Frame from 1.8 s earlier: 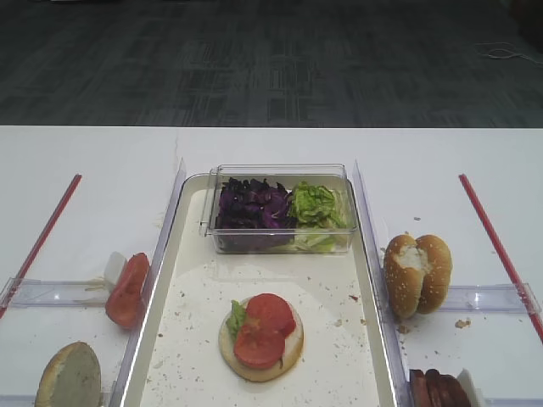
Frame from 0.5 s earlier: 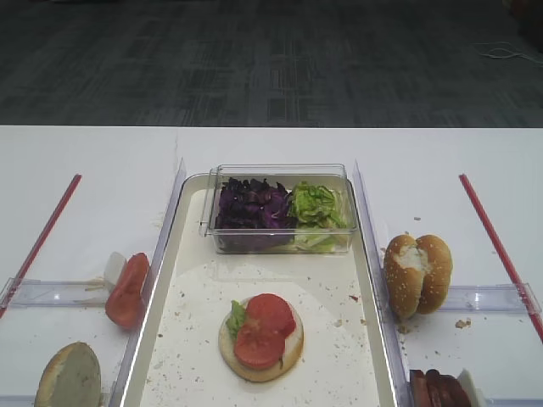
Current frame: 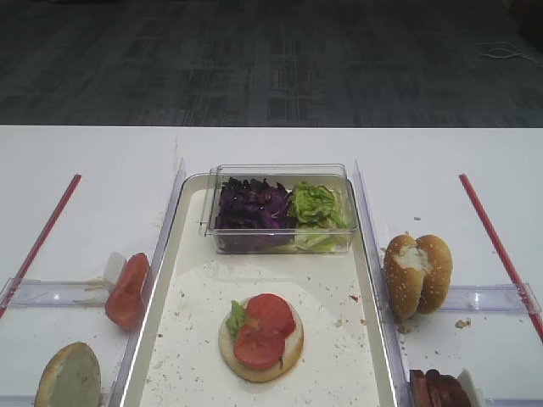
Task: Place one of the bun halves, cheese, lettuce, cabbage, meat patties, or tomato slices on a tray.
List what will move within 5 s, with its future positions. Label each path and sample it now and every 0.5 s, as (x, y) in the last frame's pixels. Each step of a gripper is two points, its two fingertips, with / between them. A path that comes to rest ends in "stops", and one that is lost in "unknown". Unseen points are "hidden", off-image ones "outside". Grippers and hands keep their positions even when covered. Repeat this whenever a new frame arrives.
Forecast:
robot's right gripper: outside outside (524, 387)/outside (392, 389)/(468, 378) outside/(420, 398) outside/(414, 403) outside outside outside outside/(429, 405) (410, 392)/(423, 387)

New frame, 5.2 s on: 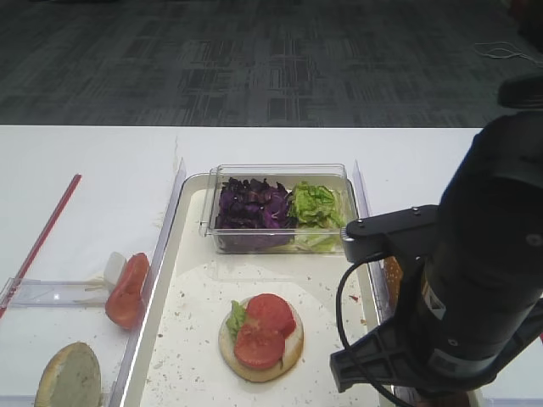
round reddish meat slice: (420, 394) (422, 393) (425, 385) (453, 351) (446, 303) (343, 269) (303, 274) (277, 297) (261, 312) (259, 324) (264, 332)
robot's right gripper: (412, 393)/(425, 389) (414, 385)/(427, 381) (417, 364)/(430, 360) (441, 336)/(454, 333) (499, 308)/(512, 306) (349, 273)/(359, 274) (309, 266)/(317, 268) (281, 292)/(289, 295) (253, 310)/(261, 311) (256, 323)/(265, 324) (239, 327)/(287, 331)

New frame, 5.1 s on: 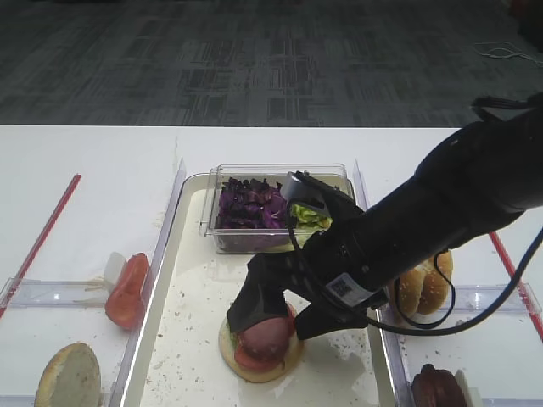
robot's right gripper: (237, 326)/(287, 330) (238, 312)/(287, 315) (247, 259)/(296, 259) (324, 308)/(361, 275) (362, 304)/(403, 272) (350, 296)/(399, 277) (428, 269)/(482, 260) (527, 267)/outside outside outside outside

